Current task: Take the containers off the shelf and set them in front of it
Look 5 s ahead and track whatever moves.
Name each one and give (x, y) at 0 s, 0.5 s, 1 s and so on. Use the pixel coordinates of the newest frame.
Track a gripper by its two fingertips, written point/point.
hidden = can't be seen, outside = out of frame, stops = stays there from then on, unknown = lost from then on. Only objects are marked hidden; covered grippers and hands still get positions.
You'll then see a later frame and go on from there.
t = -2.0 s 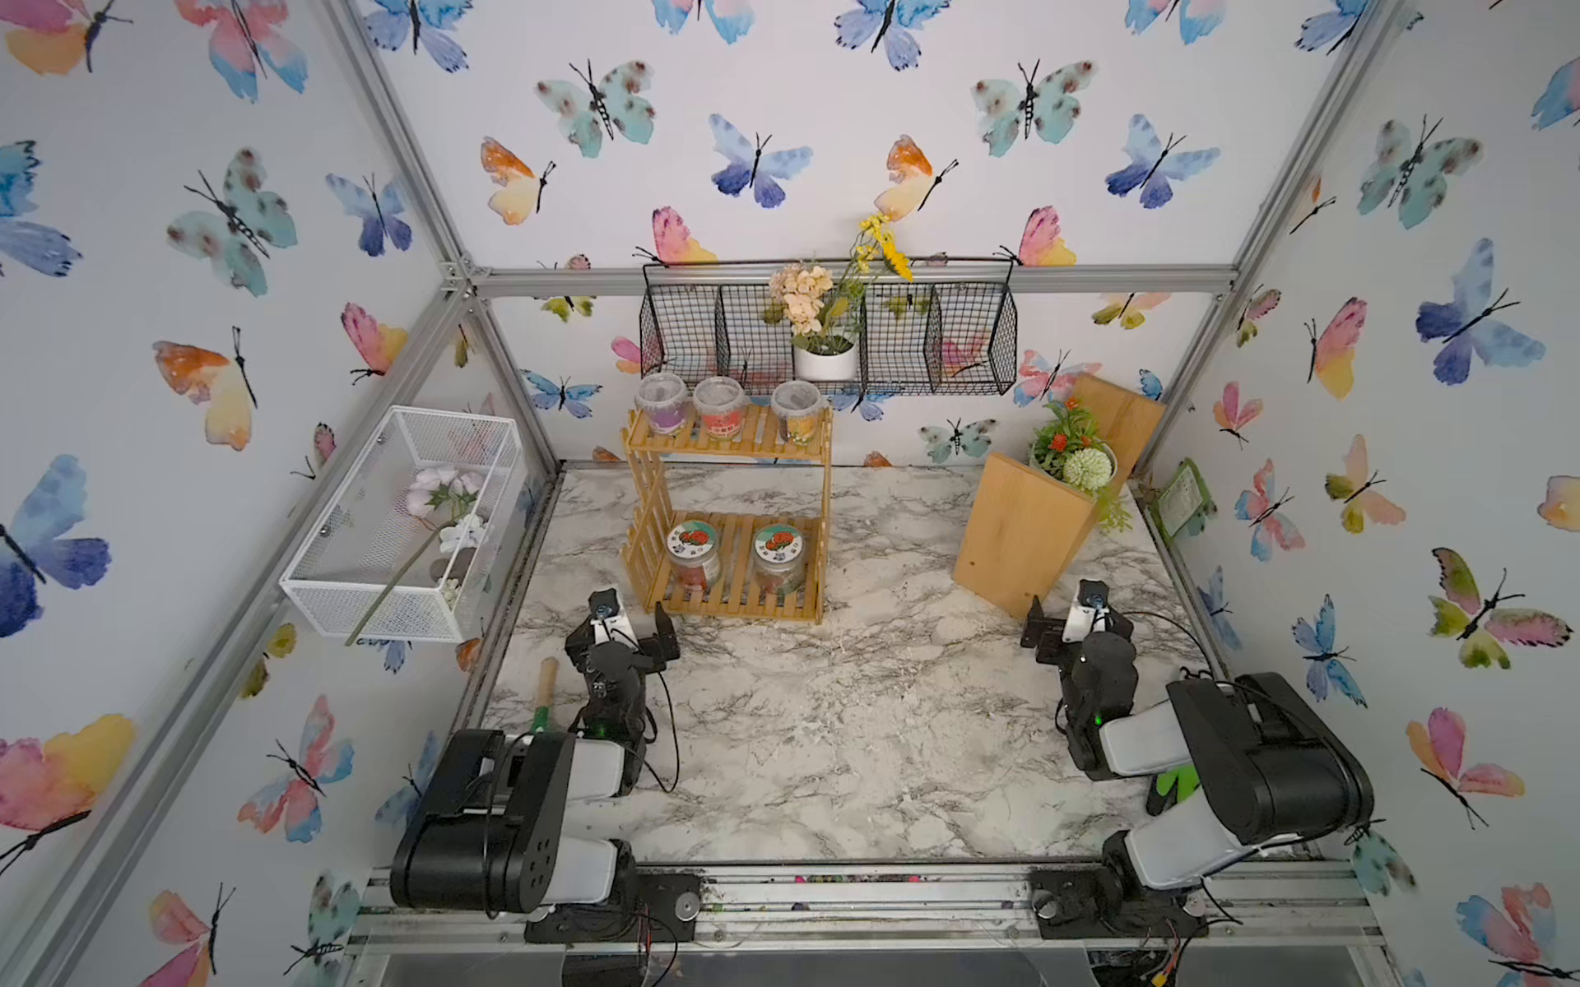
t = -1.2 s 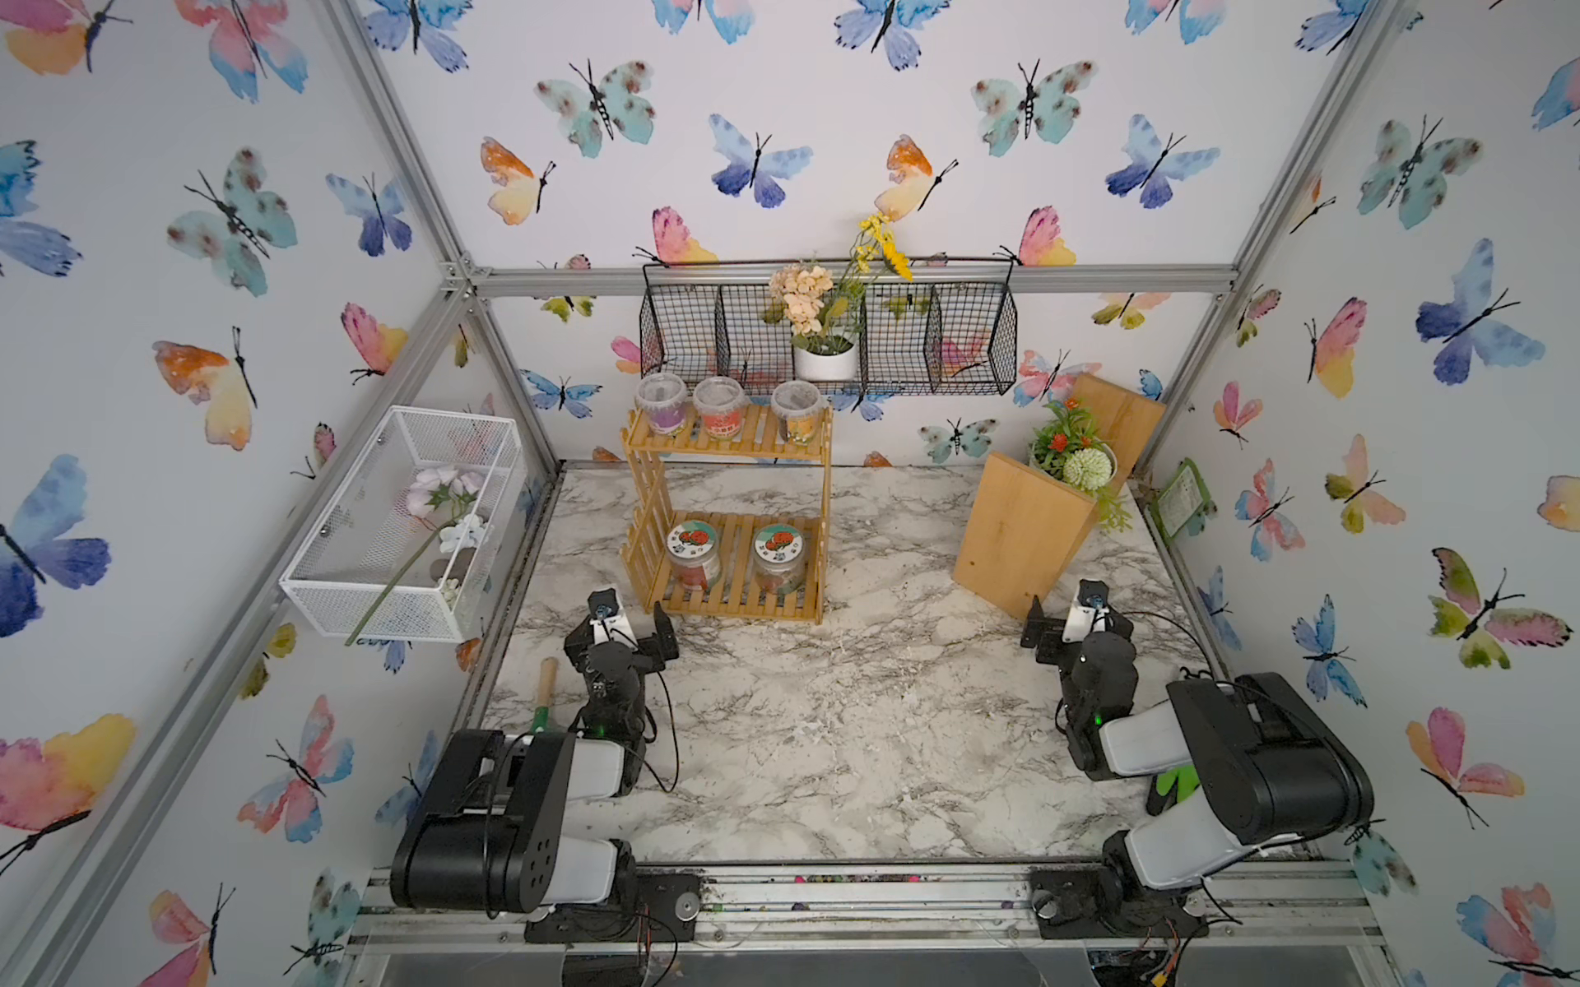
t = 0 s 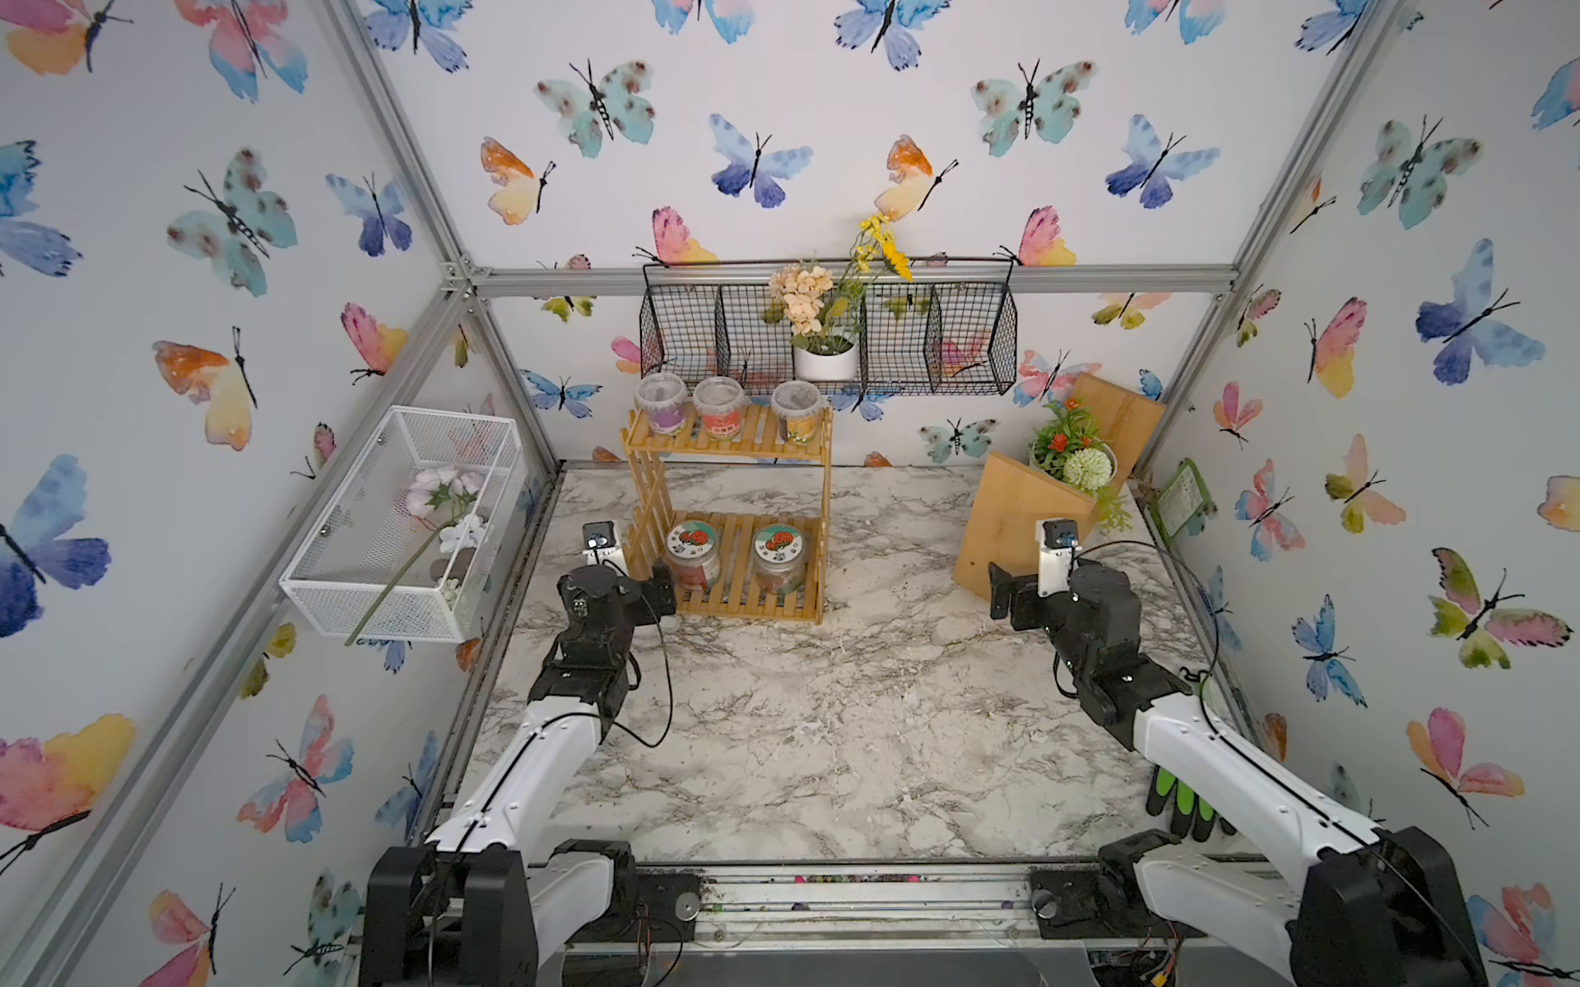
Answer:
two-tier wooden shelf: (728, 511) (728, 511) (728, 511) (728, 511) (728, 511) (728, 511) (731, 511) (748, 512) (781, 517) (810, 521) (820, 523)
clear cup with purple label: (662, 402) (662, 402) (662, 402) (662, 402) (662, 402) (662, 402) (664, 402) (680, 406) (713, 413) (742, 420) (753, 422)
clear cup with red label: (718, 407) (718, 407) (718, 407) (718, 407) (718, 407) (718, 407) (721, 407) (738, 408) (772, 412) (802, 418) (810, 419)
clear cup with yellow label: (797, 410) (797, 410) (797, 410) (797, 410) (797, 410) (797, 410) (800, 410) (816, 409) (850, 413) (879, 415) (886, 415)
jar with tomato-picture lid: (694, 550) (694, 550) (694, 550) (694, 550) (694, 550) (694, 550) (696, 550) (710, 554) (741, 561) (769, 568) (780, 570)
jar with carrot-picture lid: (778, 555) (778, 555) (778, 555) (778, 555) (778, 555) (778, 555) (780, 555) (797, 554) (828, 559) (857, 562) (866, 560)
left gripper: (600, 558)/(662, 553) (617, 533)/(654, 548) (646, 521)/(667, 544) (655, 520)/(671, 544) (657, 528)/(671, 548) (661, 530)/(671, 550) (668, 542)/(671, 553) (681, 548)/(684, 558) (709, 559)/(712, 570) (739, 577)/(742, 589) (750, 590)/(753, 600)
right gripper: (992, 563)/(1059, 558) (872, 568)/(913, 558) (820, 549)/(848, 533) (802, 544)/(823, 526) (800, 548)/(818, 528) (805, 548)/(815, 526) (807, 548)/(810, 535) (824, 550)/(826, 538) (857, 566)/(859, 554) (892, 589)/(894, 577) (908, 595)/(911, 582)

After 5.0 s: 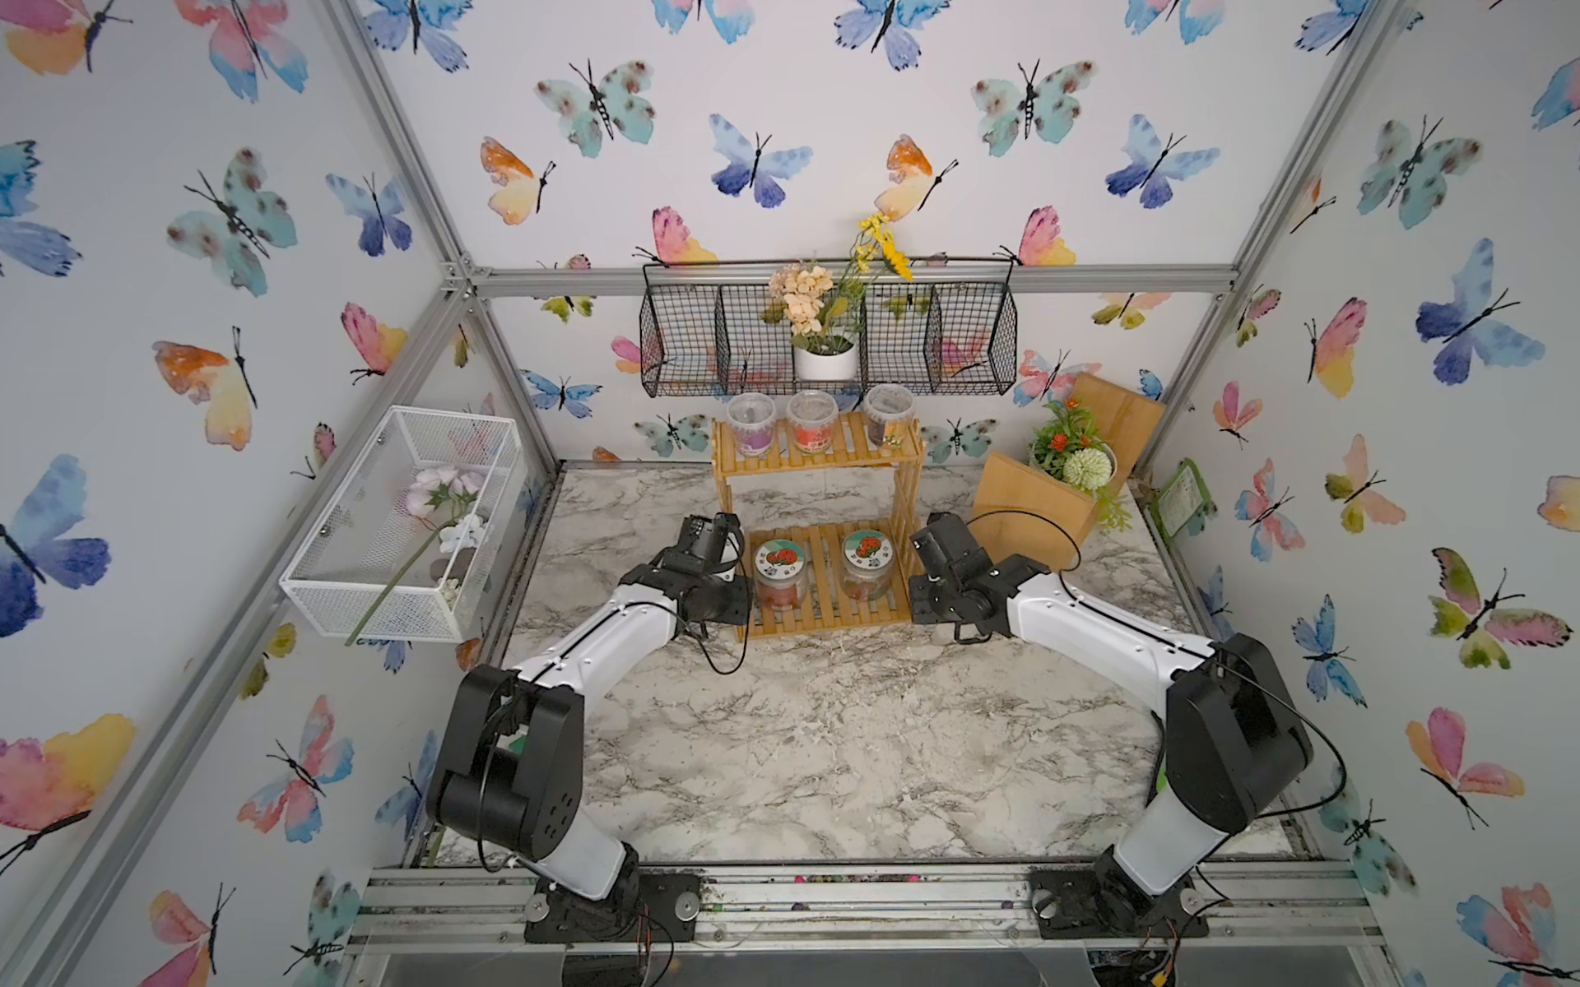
left gripper: (750, 590)/(753, 600) (747, 580)/(750, 602) (746, 574)/(750, 600) (753, 562)/(765, 585) (753, 552)/(772, 570) stops
right gripper: (908, 595)/(911, 582) (909, 593)/(915, 565) (905, 572)/(914, 542) (886, 499)/(913, 478) (878, 457)/(913, 440) (869, 431)/(909, 417) (860, 424)/(905, 409) (862, 419)/(904, 407) (863, 418)/(905, 408) (866, 421)/(910, 409) (867, 434)/(914, 421)

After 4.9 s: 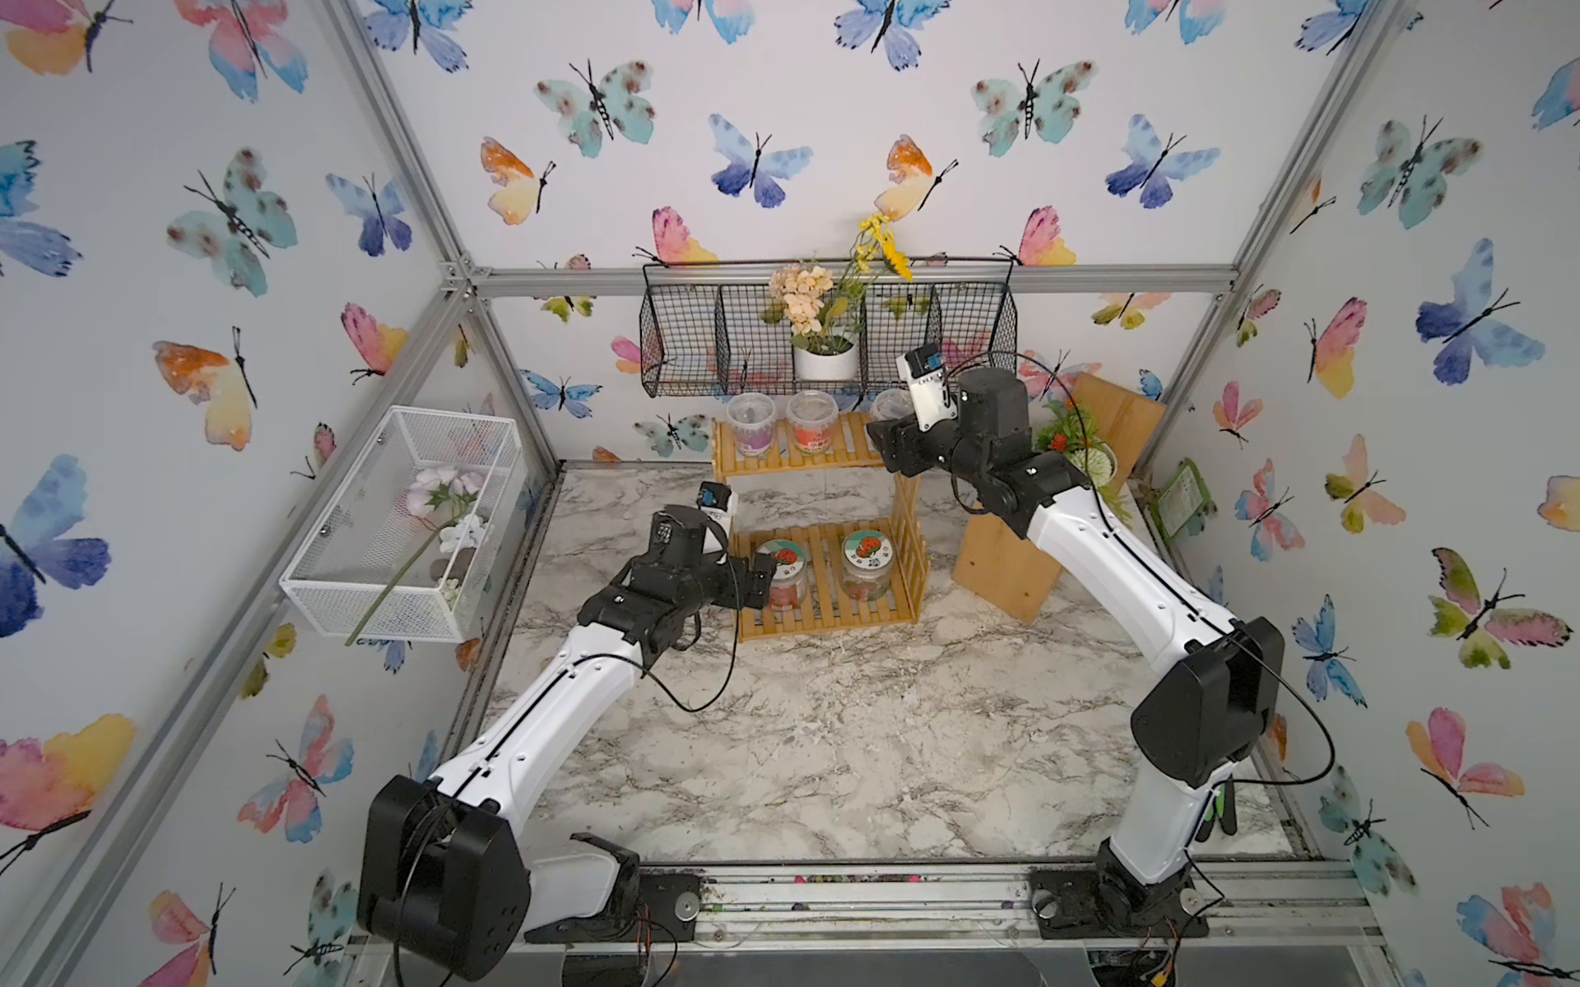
clear cup with yellow label: (896, 419) (898, 484) (890, 569) (899, 637) (905, 654) stops
left gripper: (750, 545)/(778, 560) (750, 545)/(778, 560) (750, 554)/(776, 570) (748, 570)/(773, 588) (746, 578)/(773, 596) (746, 582)/(771, 599) (746, 582)/(770, 600) (746, 582)/(770, 600) (742, 578)/(768, 598) (737, 566)/(764, 583) (734, 561)/(761, 580)
right gripper: (866, 424)/(913, 412) (868, 494)/(917, 480) (862, 580)/(912, 567) (874, 644)/(921, 632) (880, 661)/(927, 651) (883, 662)/(930, 654) (886, 665)/(933, 656) (882, 660)/(937, 650) (860, 606)/(918, 592) (825, 509)/(884, 496) (811, 455)/(865, 439)

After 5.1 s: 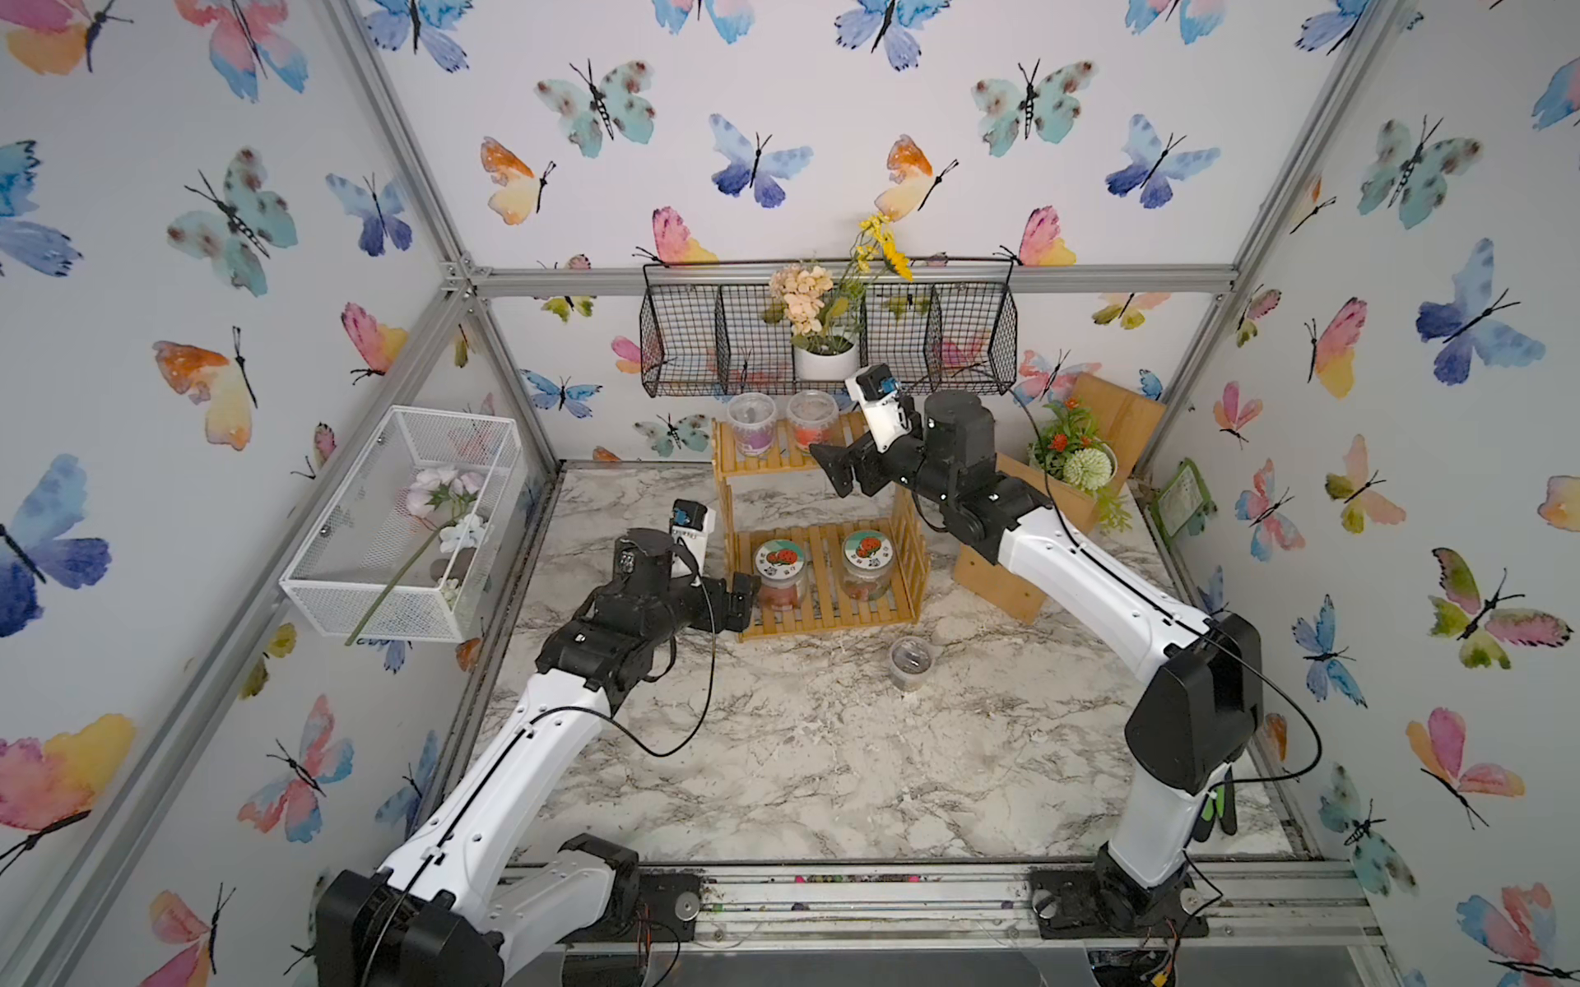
clear cup with red label: (810, 419) (810, 419) (810, 419) (810, 419) (807, 419) (814, 422) (833, 417) (852, 488) (854, 581) (837, 651) (835, 662)
right gripper: (810, 447)/(862, 429) (797, 442)/(847, 422) (785, 429)/(837, 415) (780, 424)/(832, 412) (782, 424)/(830, 412) (787, 427)/(836, 414) (804, 422)/(853, 410) (822, 498)/(873, 484) (826, 595)/(878, 579) (810, 664)/(859, 646) (808, 670)/(857, 655)

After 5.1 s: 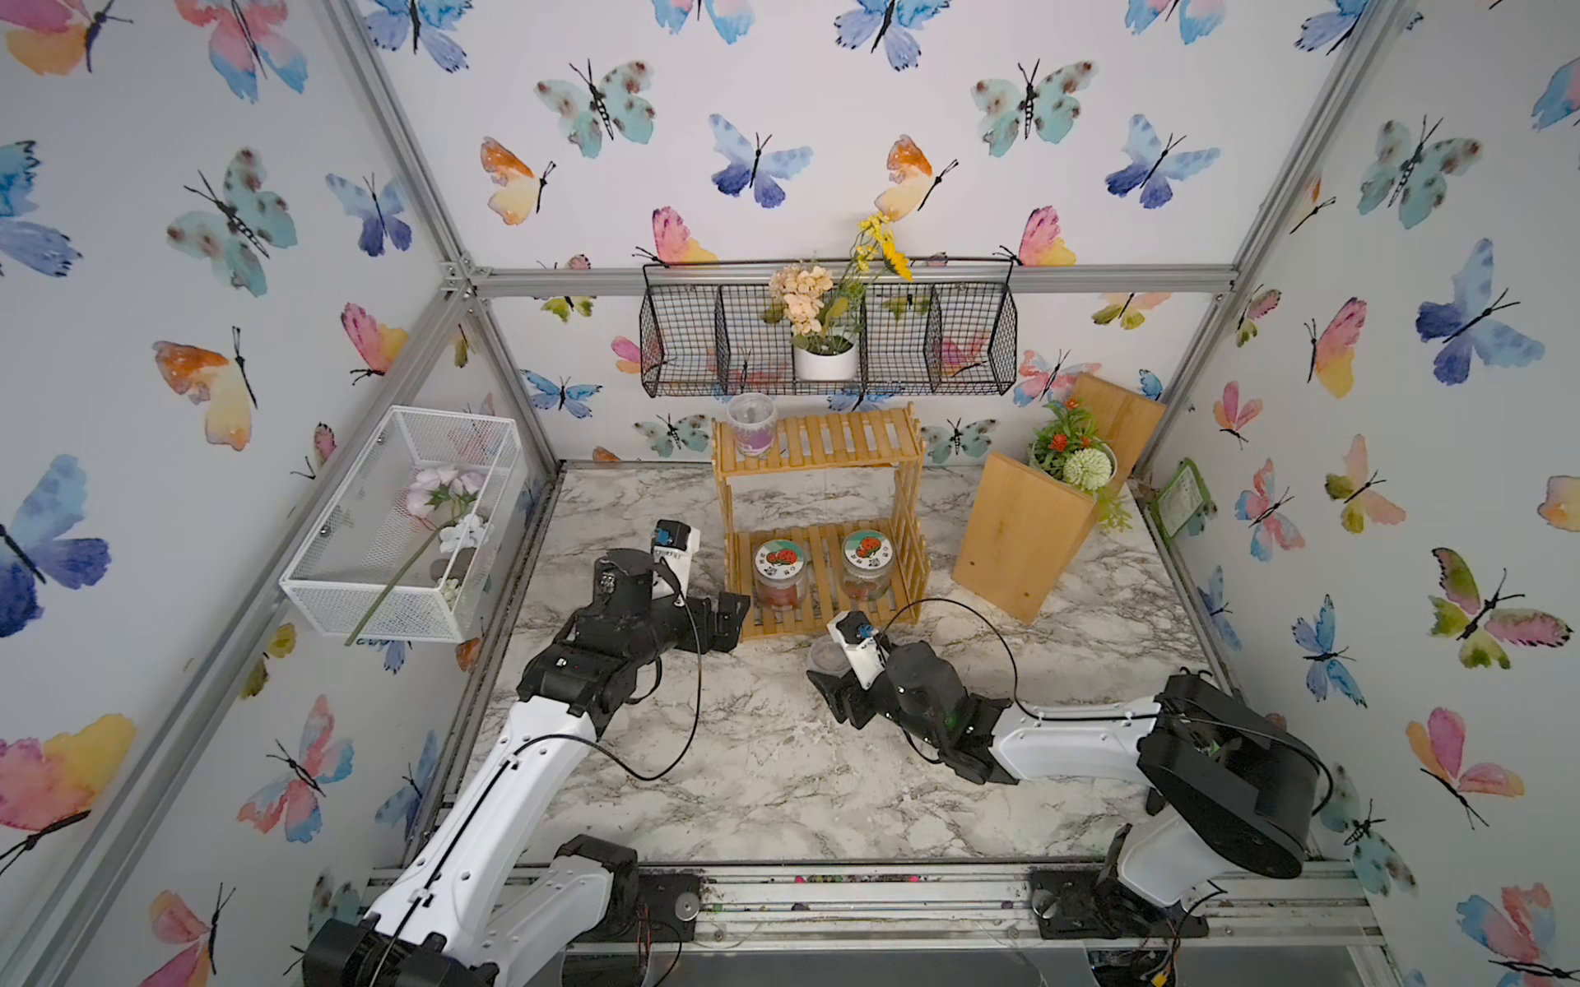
left gripper: (716, 580)/(750, 597) (716, 582)/(750, 600) (716, 582)/(750, 600) (716, 582)/(750, 600) (716, 580)/(750, 595) (719, 545)/(757, 558) (723, 491)/(768, 501) (733, 437)/(780, 447) (735, 422)/(786, 432) (732, 414)/(787, 422) (728, 410)/(784, 415)
right gripper: (807, 671)/(857, 656) (810, 669)/(857, 659) (806, 671)/(854, 659) (802, 670)/(855, 656) (800, 656)/(858, 643) (815, 614)/(873, 601) (839, 560)/(896, 545) (857, 555)/(911, 528) (872, 536)/(923, 510) stops

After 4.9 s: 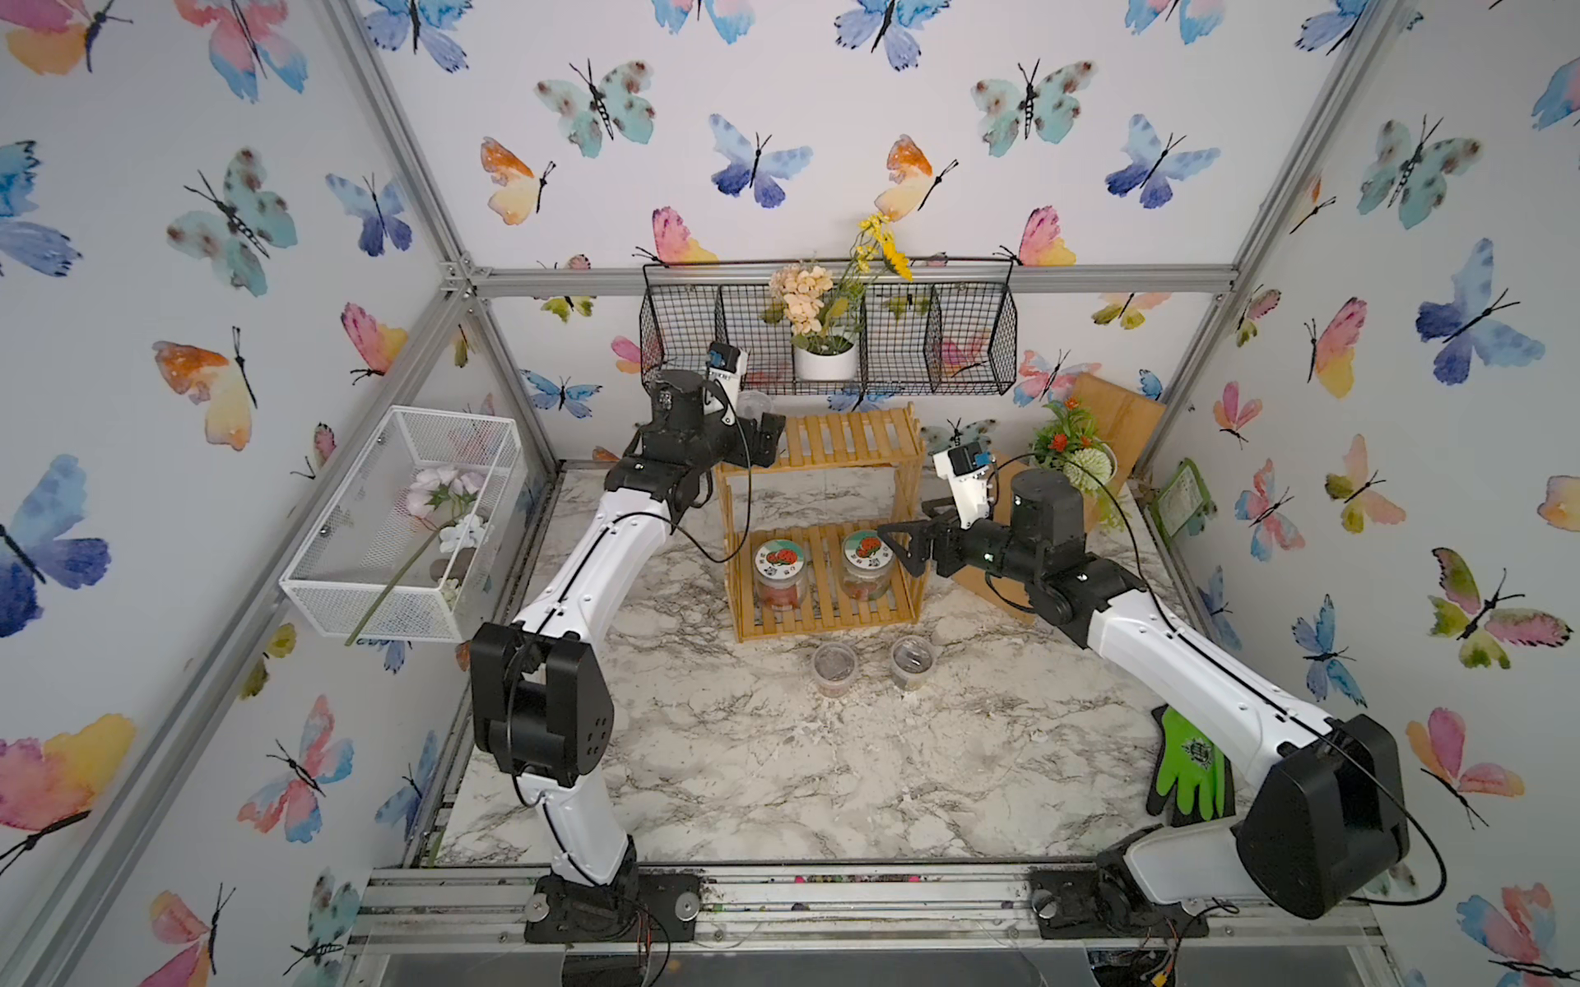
clear cup with purple label: (750, 422) (748, 419) (743, 417) (749, 440) (760, 504) (760, 583) (768, 636) (761, 646) (759, 654) stops
left gripper: (728, 410)/(785, 415) (728, 410)/(778, 415) (723, 409)/(775, 414) (727, 431)/(783, 439) (740, 499)/(799, 509) (737, 576)/(796, 586) (746, 633)/(803, 640) (739, 640)/(794, 646) (737, 646)/(789, 650) stops
right gripper: (876, 528)/(926, 503) (879, 526)/(928, 501) (879, 526)/(928, 501) (881, 530)/(928, 505) (885, 544)/(929, 517) (894, 568)/(936, 541) (894, 585)/(938, 558) stops

